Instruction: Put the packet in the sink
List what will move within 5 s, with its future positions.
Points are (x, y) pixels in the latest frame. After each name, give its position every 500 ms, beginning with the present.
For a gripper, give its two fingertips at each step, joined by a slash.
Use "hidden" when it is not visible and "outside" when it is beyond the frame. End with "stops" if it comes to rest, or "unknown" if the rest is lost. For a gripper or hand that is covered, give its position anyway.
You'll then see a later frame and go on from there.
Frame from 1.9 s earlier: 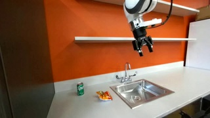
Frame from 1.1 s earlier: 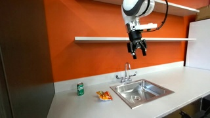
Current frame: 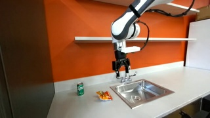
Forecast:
gripper: (127, 73)/(119, 76) (120, 80)/(113, 84) (117, 85)/(110, 89) (115, 89)/(108, 93) (111, 91)/(104, 95) (108, 92)/(101, 96) (108, 92)/(101, 96) (108, 92)/(101, 96) (107, 94)/(102, 96) (105, 94)/(104, 94) (104, 93)/(104, 93)

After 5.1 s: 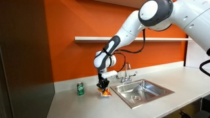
orange snack packet: (105, 92) (105, 89) (108, 87) (115, 85) (122, 83) (128, 84) (132, 87) (137, 90) (138, 94) (139, 97) (138, 99)
gripper: (104, 92)/(104, 93) (105, 89)/(104, 89) (108, 87)/(108, 88) (114, 85)/(114, 85) (122, 83)/(122, 83) (131, 82)/(131, 82) (135, 83)/(135, 83) (137, 90)/(137, 90) (137, 95)/(137, 95) (138, 98)/(138, 98) (139, 100)/(139, 101)

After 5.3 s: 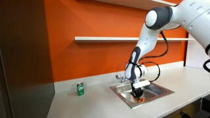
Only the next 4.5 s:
gripper: (139, 101)/(139, 101) (140, 102)/(139, 103) (141, 98)/(135, 100) (140, 91)/(132, 93) (141, 88)/(133, 90) (145, 85)/(136, 88) (148, 86)/(139, 89) (149, 83)/(140, 87) (152, 80)/(142, 84) (154, 79)/(144, 83)

